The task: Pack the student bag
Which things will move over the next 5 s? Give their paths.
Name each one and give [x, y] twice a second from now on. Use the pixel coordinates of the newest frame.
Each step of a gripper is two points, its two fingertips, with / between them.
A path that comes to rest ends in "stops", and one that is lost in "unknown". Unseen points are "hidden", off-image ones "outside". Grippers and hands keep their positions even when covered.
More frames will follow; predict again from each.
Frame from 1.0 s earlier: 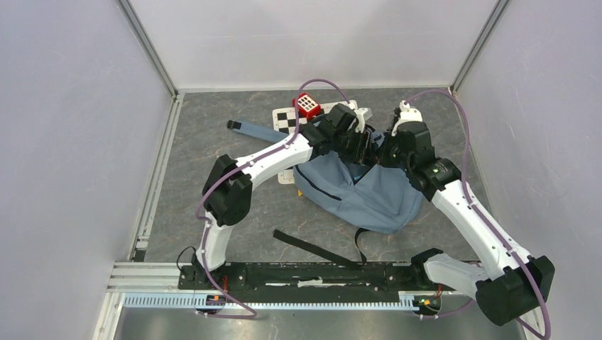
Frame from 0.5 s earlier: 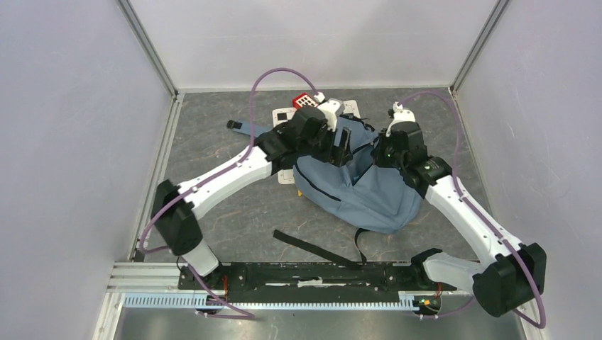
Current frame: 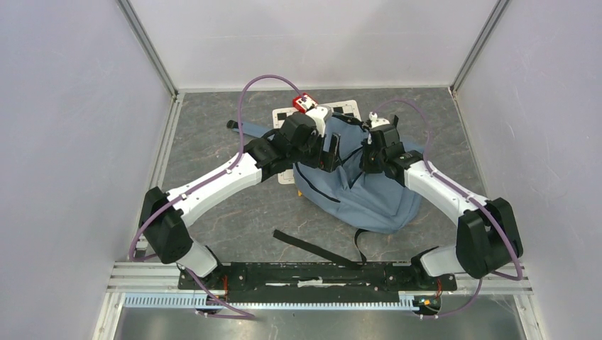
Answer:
robot's left gripper: [318, 154]/[341, 162] [327, 151]/[351, 159] [338, 155]/[356, 161] [348, 161]/[353, 162] [352, 163]/[352, 163] [347, 156]/[361, 159] [354, 144]/[373, 145] [362, 146]/[372, 146] stops
robot's right gripper: [360, 165]/[362, 165] [369, 133]/[393, 133] [374, 150]/[391, 147] [368, 150]/[380, 147] [370, 153]/[370, 153] [367, 164]/[367, 164] [364, 166]/[364, 166] [357, 175]/[357, 175] [352, 183]/[352, 183] [350, 194]/[350, 194] [352, 199]/[352, 199]

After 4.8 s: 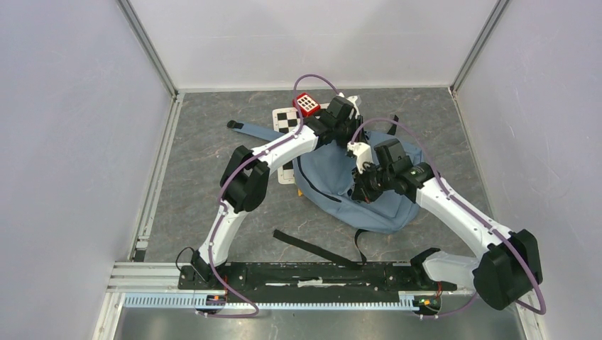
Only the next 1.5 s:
robot's left gripper: [360, 146]/[367, 146] [351, 143]/[372, 143] [323, 129]/[346, 127] [223, 142]/[249, 132]
robot's right gripper: [352, 198]/[352, 198] [345, 205]/[362, 192] [372, 168]/[397, 161] [421, 140]/[453, 142]

